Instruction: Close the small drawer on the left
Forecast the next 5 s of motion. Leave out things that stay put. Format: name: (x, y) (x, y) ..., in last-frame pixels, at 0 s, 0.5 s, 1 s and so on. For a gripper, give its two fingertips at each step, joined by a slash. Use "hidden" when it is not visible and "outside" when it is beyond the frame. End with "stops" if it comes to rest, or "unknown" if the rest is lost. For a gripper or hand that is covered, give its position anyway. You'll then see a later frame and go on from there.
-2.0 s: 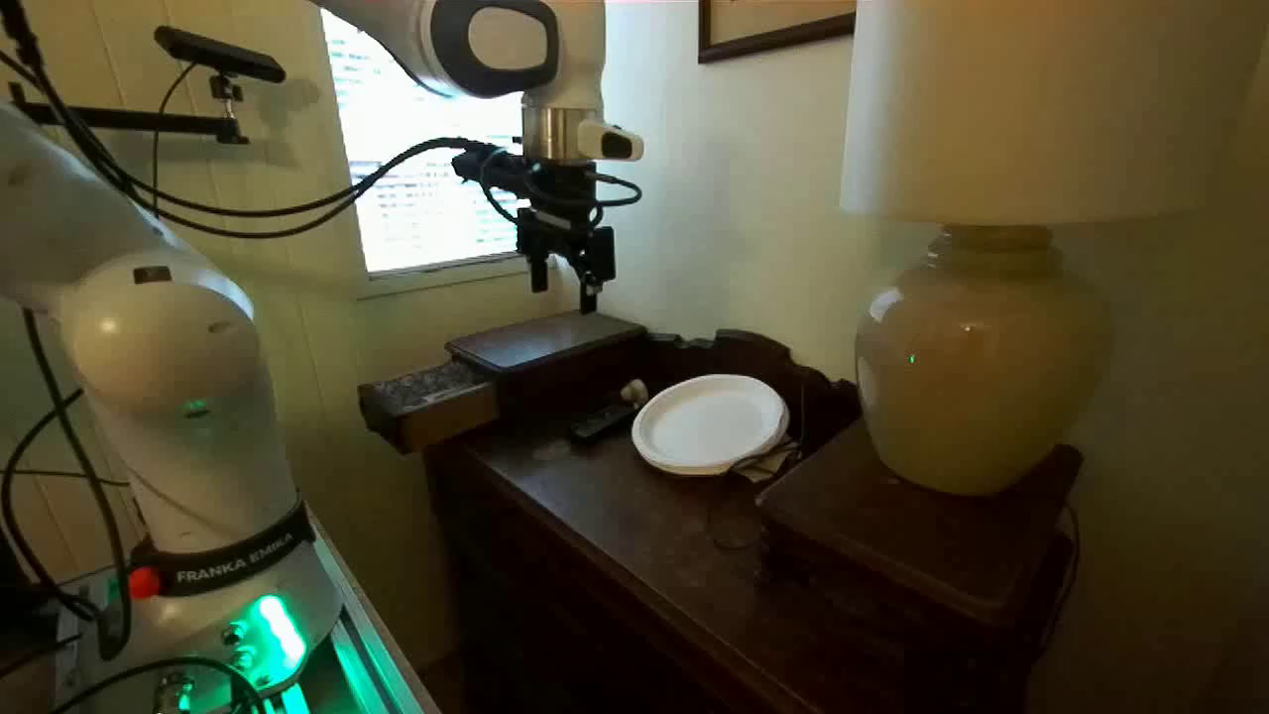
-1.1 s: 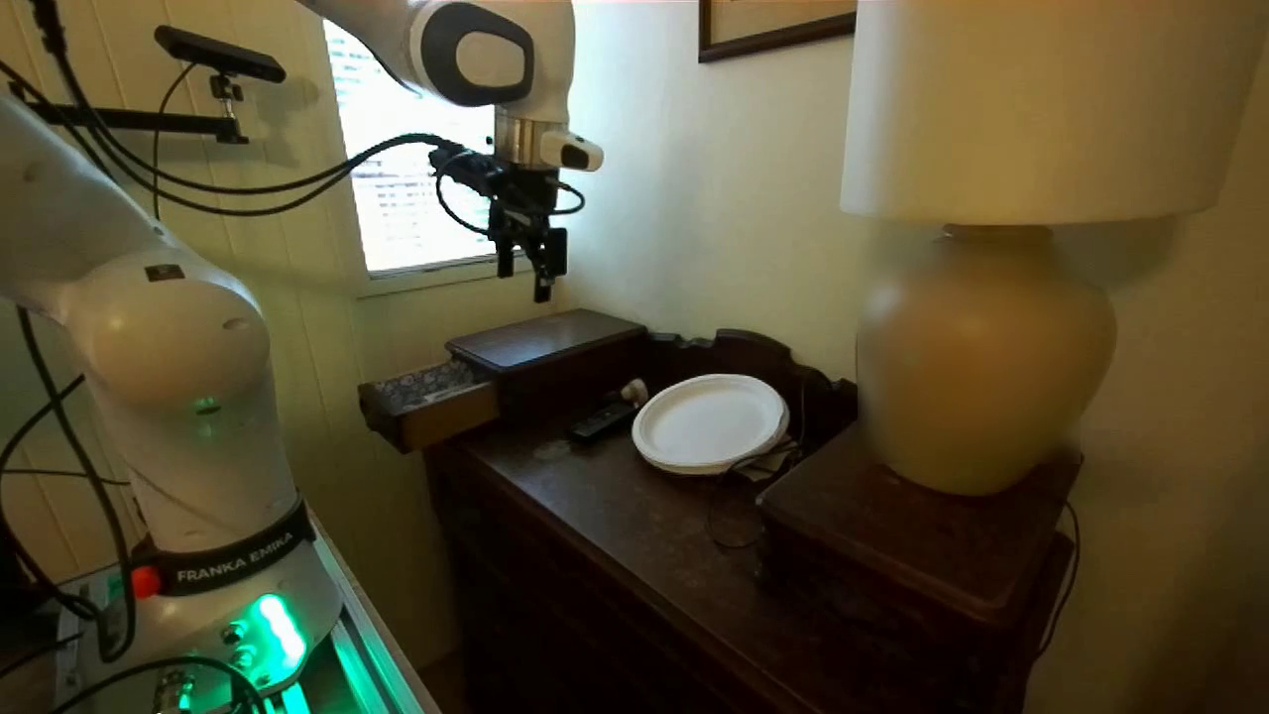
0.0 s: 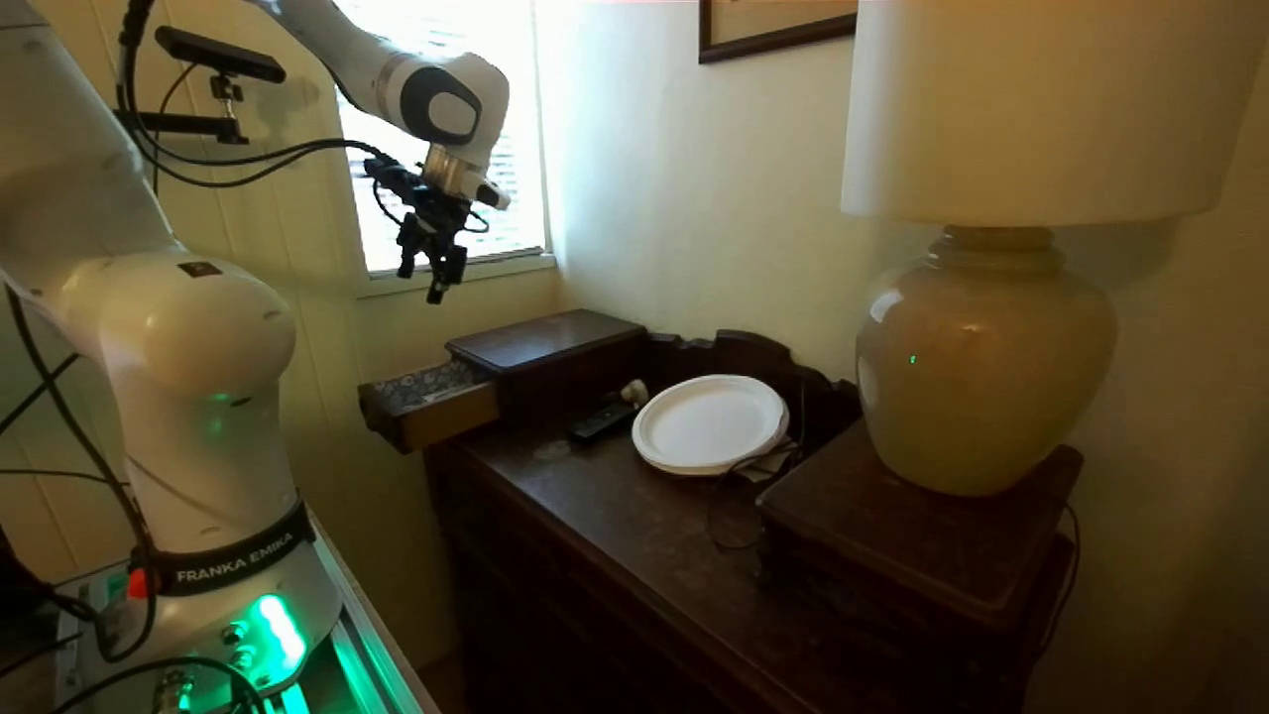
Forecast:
gripper: (434, 302)/(408, 279) (421, 308)/(394, 286) (374, 330)/(346, 312) (364, 354)/(338, 337) (361, 360)/(335, 344) (334, 381)/(315, 370) (324, 393)/(319, 390) (329, 412)/(328, 411) stops

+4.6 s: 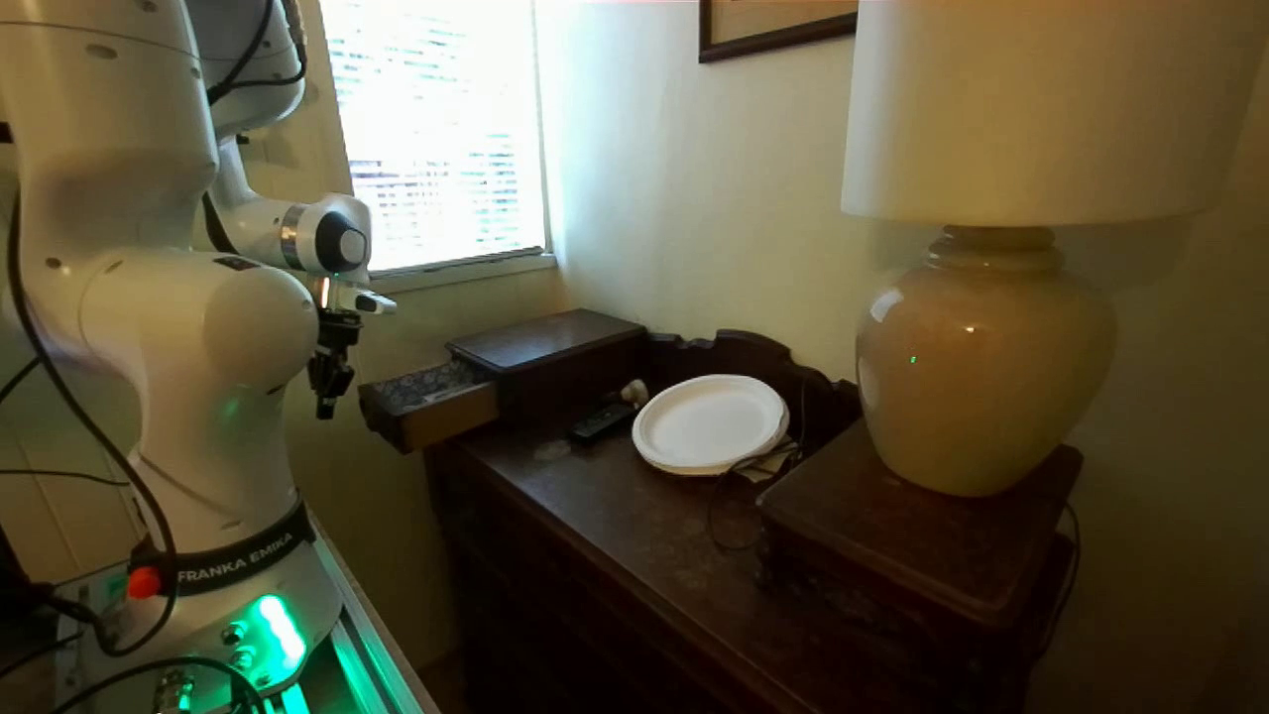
small wooden drawer: (438, 403) (438, 403) (438, 403) (438, 403) (439, 403) (441, 402) (445, 400) (455, 396) (464, 393) (476, 390) (486, 386)
gripper: (328, 416)/(326, 416) (328, 416)/(326, 416) (335, 417)/(334, 416) (345, 419)/(345, 419) (363, 418)/(363, 418) (372, 420)/(372, 420) (372, 420)/(372, 420) (399, 413)/(399, 413) (407, 413)/(407, 413) (432, 410)/(432, 409) (446, 409)/(445, 409)

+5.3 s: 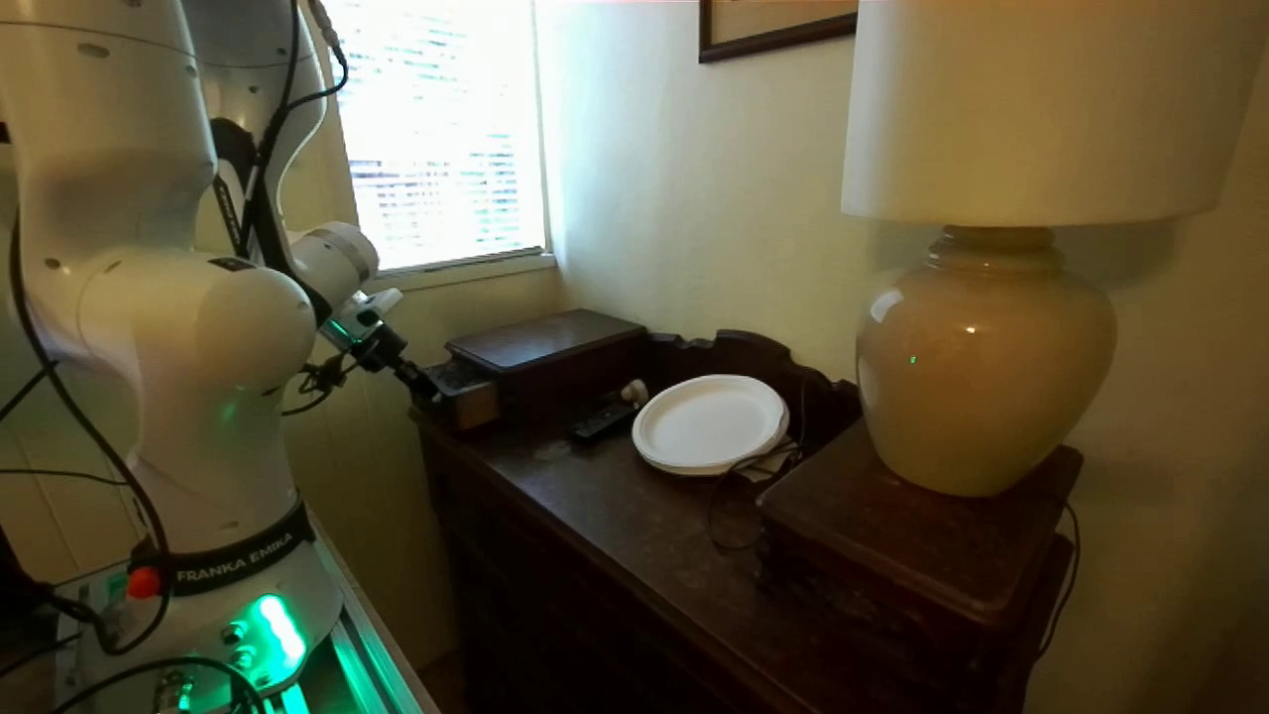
small wooden drawer: (488, 385) (497, 383) (498, 383) (498, 383) (498, 383) (498, 383) (498, 383) (498, 383) (499, 383) (505, 381) (521, 375)
gripper: (448, 407)/(448, 407) (471, 390)/(470, 390) (480, 392)/(480, 391) (491, 384)/(490, 383) (466, 387)/(466, 387) (439, 380)/(439, 379) (422, 393)/(421, 392) (430, 396)/(429, 396) (437, 391)/(436, 391) (446, 392)/(446, 392) (466, 391)/(465, 391)

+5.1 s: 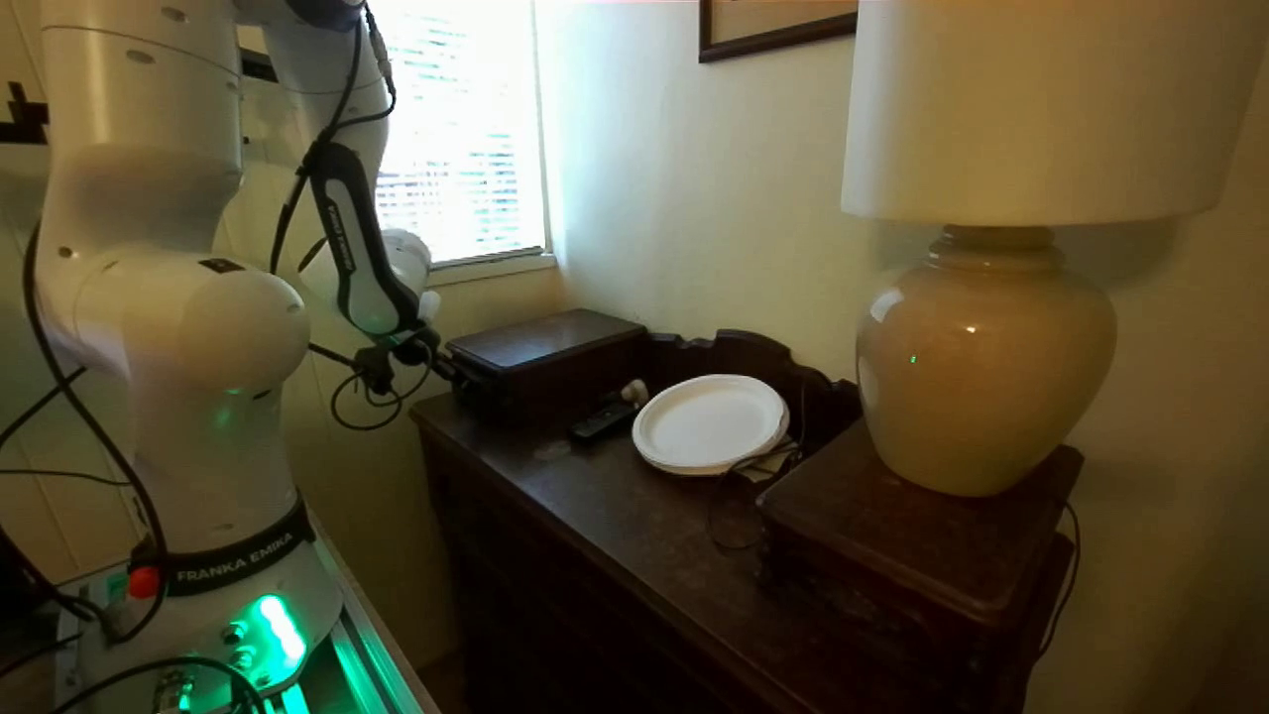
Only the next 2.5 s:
gripper: (471, 390)/(471, 390) (489, 406)/(489, 405) (482, 411)/(481, 411) (459, 409)/(459, 408) (448, 395)/(441, 386) (449, 367)/(435, 346)

